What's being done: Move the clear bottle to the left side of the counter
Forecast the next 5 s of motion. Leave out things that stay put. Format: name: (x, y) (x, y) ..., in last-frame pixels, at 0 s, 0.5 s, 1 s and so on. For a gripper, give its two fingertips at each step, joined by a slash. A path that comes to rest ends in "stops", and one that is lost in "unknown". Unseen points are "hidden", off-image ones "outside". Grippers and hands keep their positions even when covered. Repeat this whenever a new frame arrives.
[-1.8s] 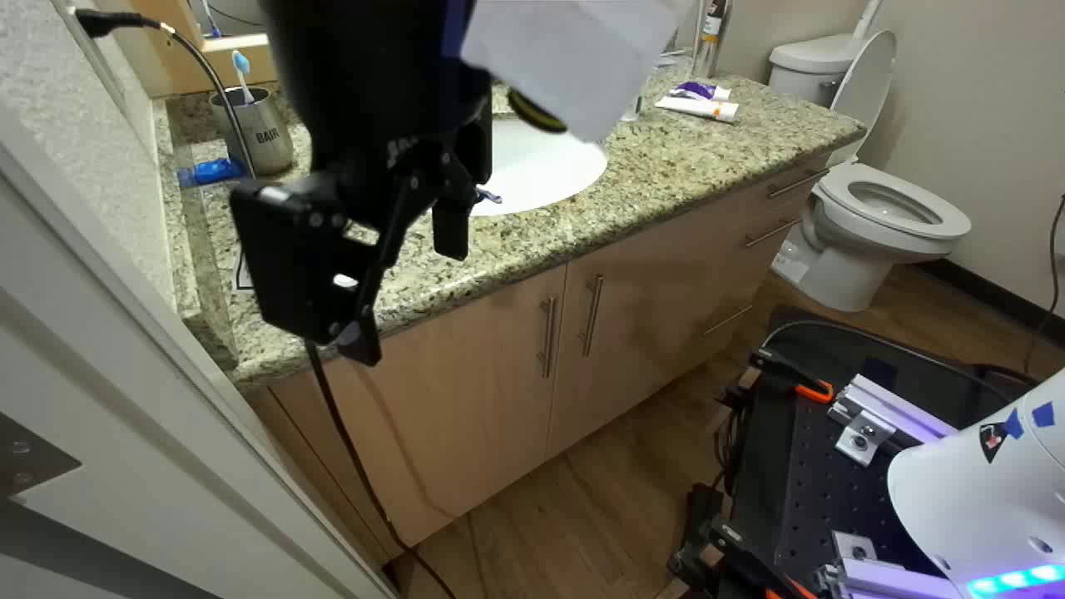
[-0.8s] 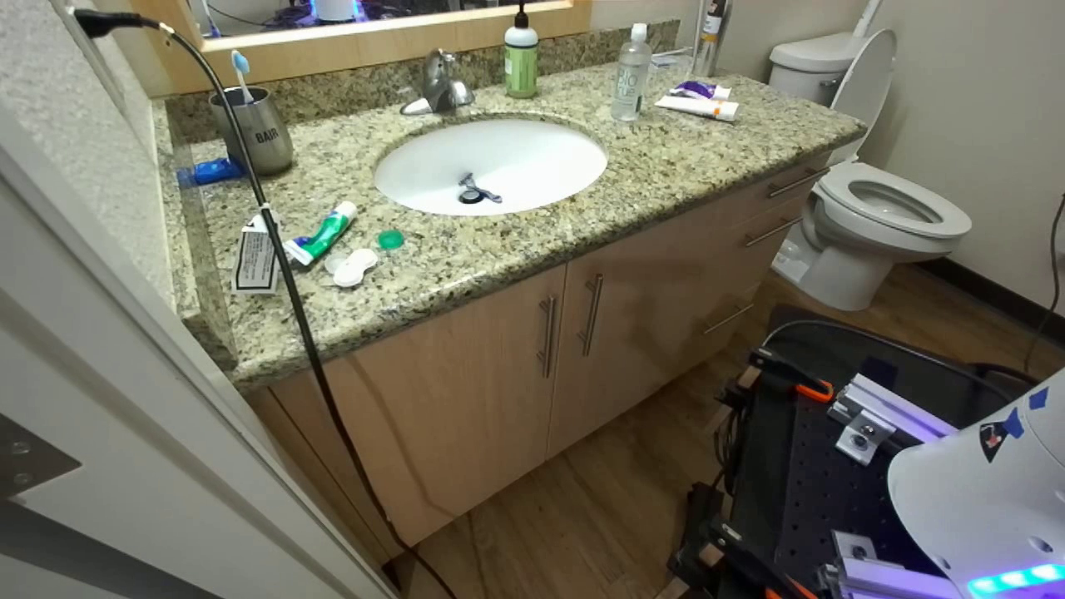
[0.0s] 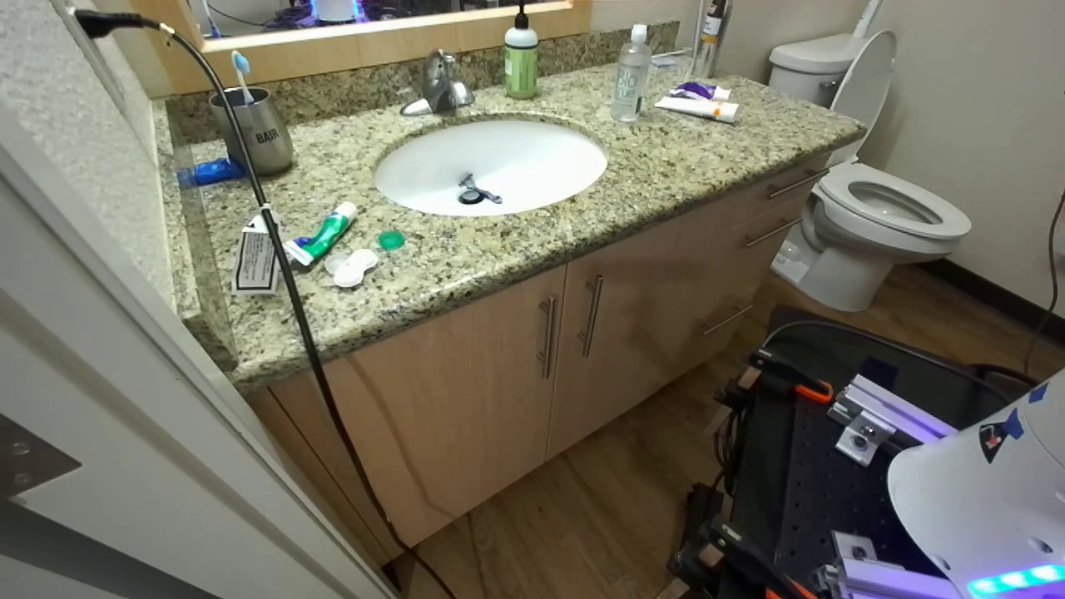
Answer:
gripper: outside outside outside outside outside (676, 6)/outside (671, 12)/(622, 3) (659, 19)/(610, 13) (659, 51)/(612, 51) (662, 53)/(616, 54) (650, 26)/(604, 20)

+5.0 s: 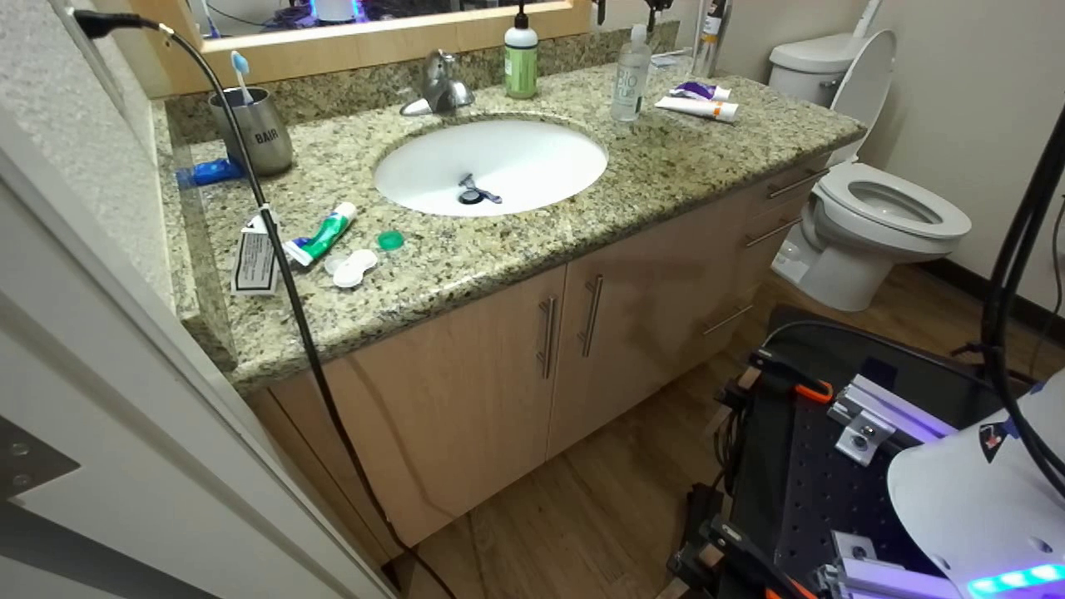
clear bottle with white cap: (631, 77) (631, 77) (631, 77) (631, 77) (630, 77) (630, 77) (628, 76) (606, 47) (562, 23) (537, 14) (532, 24)
gripper: (650, 26)/(604, 20) (656, 19)/(610, 11) (676, 22)/(629, 17) (660, 40)/(615, 35) (658, 57)/(614, 54) (657, 61)/(613, 58) (648, 64)/(619, 62) (631, 50)/(601, 46) outside outside/(512, 1) outside

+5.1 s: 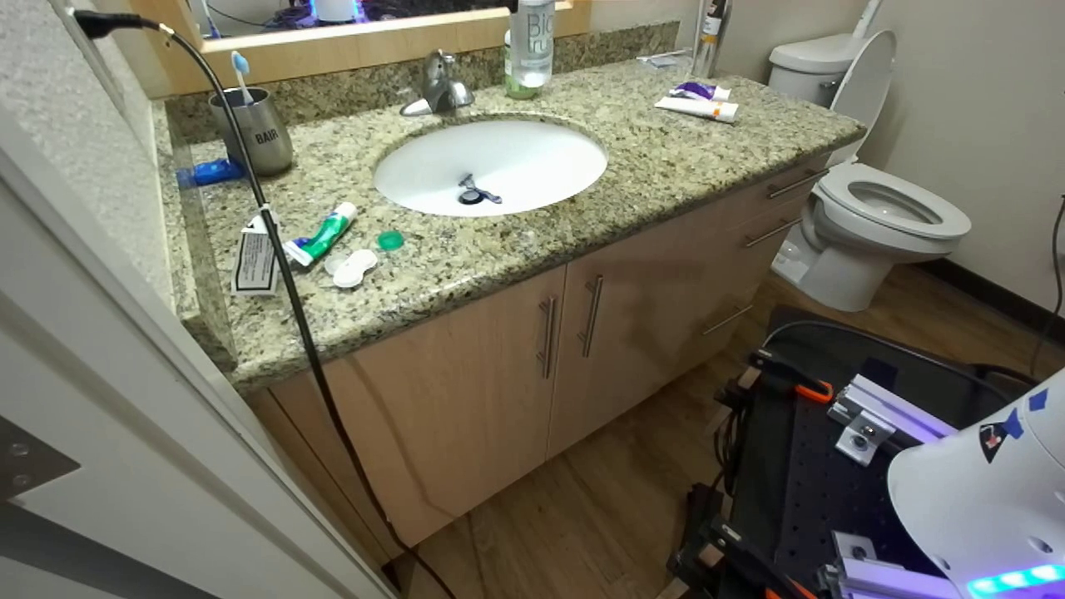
clear bottle with white cap: (532, 32) (495, 112) (451, 68) (470, 92) (483, 124) (484, 146) (479, 168) (474, 191) (460, 188) (444, 171) (435, 201)
gripper: outside/(513, 1) (506, 74)/(474, 100) (467, 25)/(433, 40) (479, 52)/(454, 72) (482, 87)/(463, 114) (493, 130)/(477, 158) (453, 172)/(437, 204) (465, 158)/(452, 191) (464, 155)/(441, 178) (470, 149)/(446, 172) (436, 173)/(410, 200)

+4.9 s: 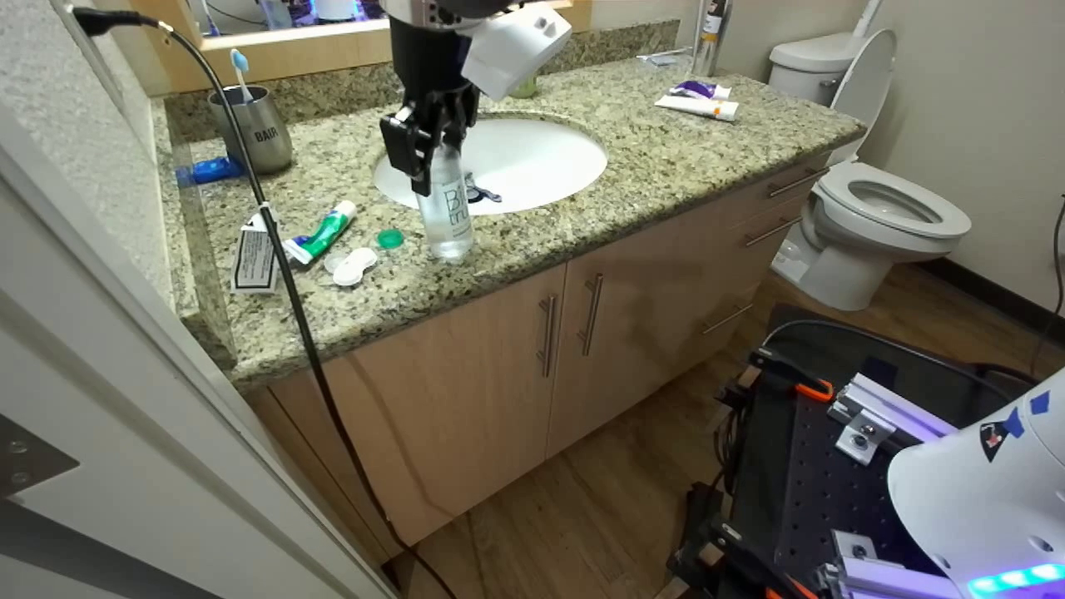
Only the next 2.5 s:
clear bottle with white cap: (441, 198) (419, 208) (427, 202) (457, 179) (471, 168) (471, 168)
gripper: (449, 165)/(424, 191) (416, 182)/(389, 212) (420, 175)/(392, 205) (489, 134)/(453, 163) (501, 125)/(466, 156) (515, 108)/(498, 127)

